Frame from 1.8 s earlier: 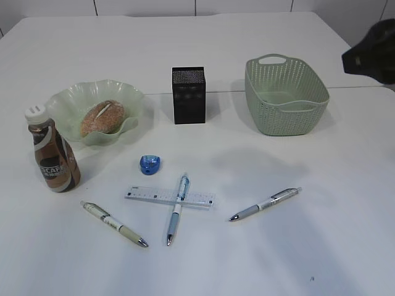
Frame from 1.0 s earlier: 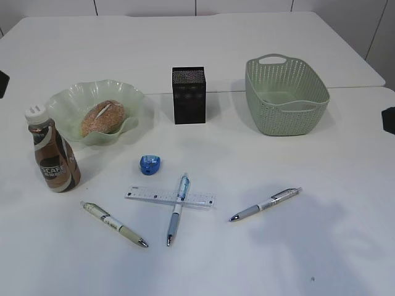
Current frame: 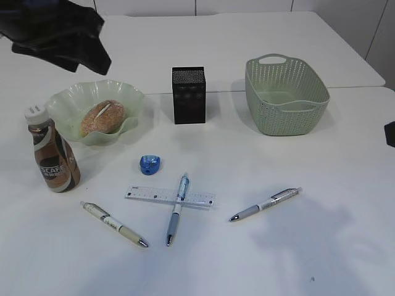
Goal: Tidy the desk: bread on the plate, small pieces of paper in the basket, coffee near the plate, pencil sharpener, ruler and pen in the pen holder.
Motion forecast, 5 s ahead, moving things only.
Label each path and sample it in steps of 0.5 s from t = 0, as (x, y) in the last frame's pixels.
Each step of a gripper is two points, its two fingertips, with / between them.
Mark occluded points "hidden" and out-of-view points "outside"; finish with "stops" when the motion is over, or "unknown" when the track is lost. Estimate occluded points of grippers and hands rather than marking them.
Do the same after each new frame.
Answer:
blue pencil sharpener: (150, 165) (150, 165) (150, 165) (150, 165) (150, 165) (150, 165) (150, 165) (150, 165) (150, 165) (151, 165) (152, 154)
robot's left gripper: (75, 66)/(100, 68) (109, 109)/(140, 110) (128, 139)/(156, 142) (133, 161)/(160, 165) (142, 161)/(168, 164) (144, 162)/(170, 164) (144, 161)/(169, 163) (145, 161)/(170, 164) (146, 163)/(169, 166) (150, 163)/(165, 165) (150, 163)/(165, 165)
robot's right gripper: (387, 133)/outside (390, 145)/outside (390, 146)/outside stops

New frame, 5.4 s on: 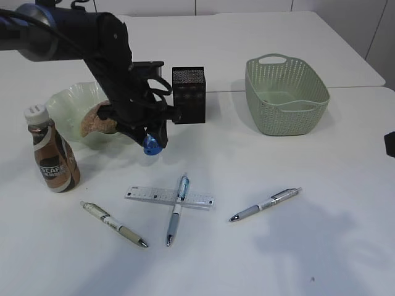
blue pencil sharpener: (152, 145) (170, 74) (183, 43) (189, 46) hidden hidden hidden hidden hidden hidden hidden
robot's left gripper: (152, 143)/(167, 144) (172, 63)/(187, 63) (182, 27)/(197, 27) (190, 46)/(203, 47) (192, 61)/(205, 62) (193, 66)/(206, 67) (191, 67)/(205, 68) (185, 66)/(204, 67) (176, 69)/(196, 72) (161, 44)/(181, 49) (128, 55)/(150, 59)

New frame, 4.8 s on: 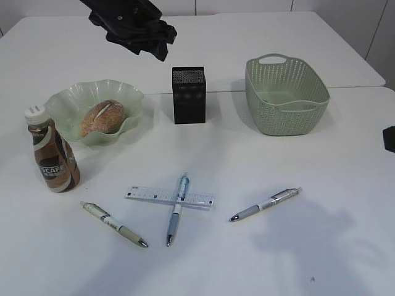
robot's left gripper: (144, 49)/(165, 54) (111, 60)/(135, 64) (102, 27)/(122, 29) (62, 34)/(84, 37) (48, 64)/(69, 68) (64, 135)/(83, 140) (63, 140)/(82, 146) (62, 143)/(81, 148) (62, 143)/(81, 148) (59, 158)/(78, 164) (55, 168)/(74, 174)
robot's right gripper: (386, 143)/outside (390, 153)/outside (391, 161)/outside (391, 161)/outside (391, 161)/outside (393, 165)/outside (394, 168)/outside (394, 169)/outside (394, 169)/outside outside (349, 157)/(374, 142)

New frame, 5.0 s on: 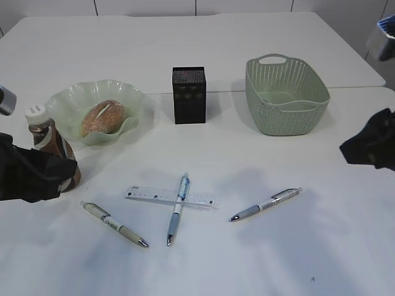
robot's left gripper: (55, 168)/(74, 174) (5, 154)/(26, 158) outside outside outside outside stops
robot's right gripper: (349, 157)/(374, 142) (310, 170)/(328, 152) (260, 174)/(273, 155) (224, 151)/(235, 137) (172, 184)/(181, 165) (154, 195)/(163, 174) (154, 193)/(163, 172) (158, 194)/(166, 173) (164, 202)/(170, 181) (160, 198)/(168, 177) (159, 201)/(167, 180)

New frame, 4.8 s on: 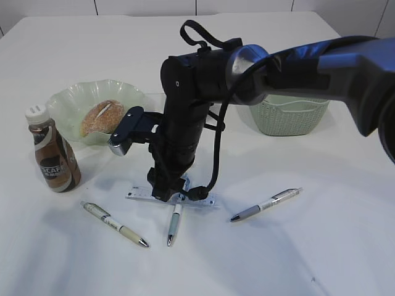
clear plastic ruler: (170, 197) (170, 197) (170, 197) (170, 197) (170, 197) (170, 197) (171, 198) (171, 198) (167, 187) (159, 164) (150, 116)
robot's right gripper: (159, 198)/(167, 177) (159, 203)/(167, 182) (159, 203)/(167, 182) (162, 201)/(169, 180) (161, 201)/(168, 181) (162, 208)/(170, 187) (163, 212)/(170, 191) (164, 208)/(169, 194) (158, 196)/(164, 183) (150, 174)/(157, 162) (143, 124)/(154, 114)

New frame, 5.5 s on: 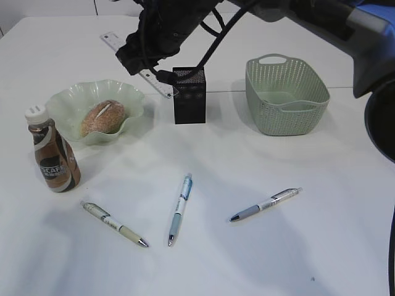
clear plastic ruler: (139, 65) (133, 30) (147, 16) (160, 2) (178, 0) (185, 8) (192, 17) (193, 31) (191, 37) (189, 38) (187, 47)
robot's right gripper: (133, 77)/(146, 70) (122, 30)/(136, 24) outside outside outside outside outside (189, 17)/(203, 15) (187, 33)/(201, 31) (185, 29)/(198, 28) (182, 43)/(195, 42)

